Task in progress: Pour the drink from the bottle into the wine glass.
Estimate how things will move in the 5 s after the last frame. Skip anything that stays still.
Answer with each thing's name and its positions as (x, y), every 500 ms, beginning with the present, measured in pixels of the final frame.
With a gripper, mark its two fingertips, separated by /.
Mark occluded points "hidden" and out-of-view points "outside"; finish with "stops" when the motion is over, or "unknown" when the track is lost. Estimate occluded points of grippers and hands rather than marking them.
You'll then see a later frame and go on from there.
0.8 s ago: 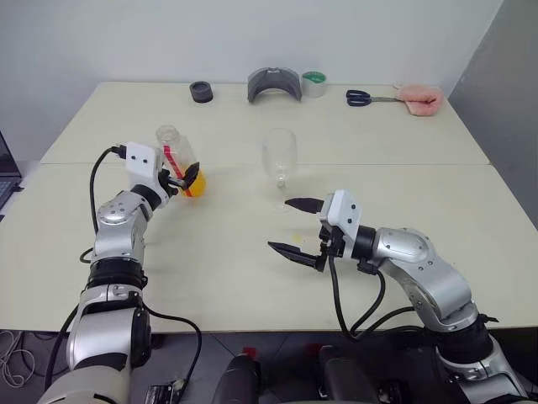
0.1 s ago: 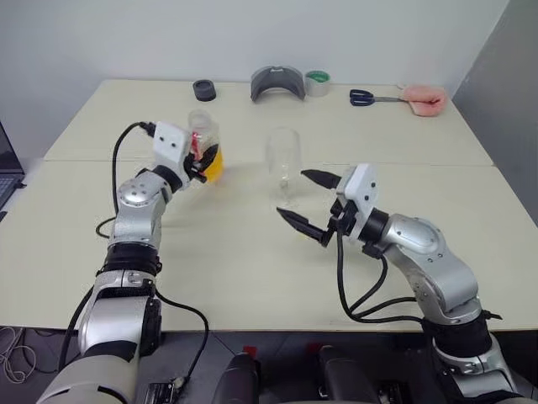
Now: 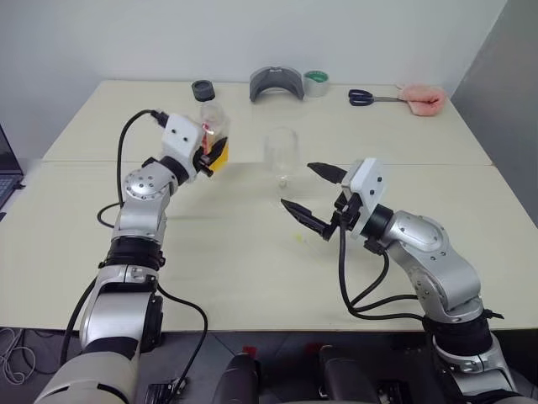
clear bottle of orange drink: (214, 138) (226, 124) (239, 109) (244, 101) (245, 96) (244, 92) (243, 88) (240, 84) (238, 81) (239, 81) (243, 87)
left gripper: (227, 137)/(197, 128) (239, 117)/(217, 124) (250, 97)/(238, 120) (256, 85)/(246, 114) (256, 80)/(244, 110) (255, 74)/(243, 105) (254, 71)/(241, 101) (251, 68)/(237, 97) (249, 65)/(235, 94) (249, 65)/(237, 94) (251, 69)/(242, 98)
right gripper: (307, 165)/(280, 199) (315, 162)/(288, 194) (324, 159)/(297, 190) (329, 158)/(302, 187) (328, 157)/(301, 187) (326, 157)/(299, 186) (324, 157)/(297, 187) (323, 158)/(296, 188) (321, 162)/(294, 190) stops

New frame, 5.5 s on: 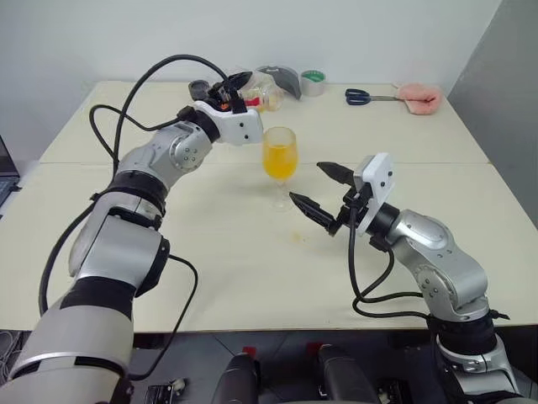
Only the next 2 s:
clear bottle of orange drink: (247, 93) (215, 130) (181, 166) stops
left gripper: (252, 72)/(248, 103) (223, 117)/(206, 131) (193, 161)/(161, 160) (197, 177)/(154, 175) (198, 192)/(148, 190)
right gripper: (316, 163)/(289, 193) (297, 172)/(272, 206) (276, 181)/(254, 219) (283, 192)/(261, 227) (294, 203)/(272, 235)

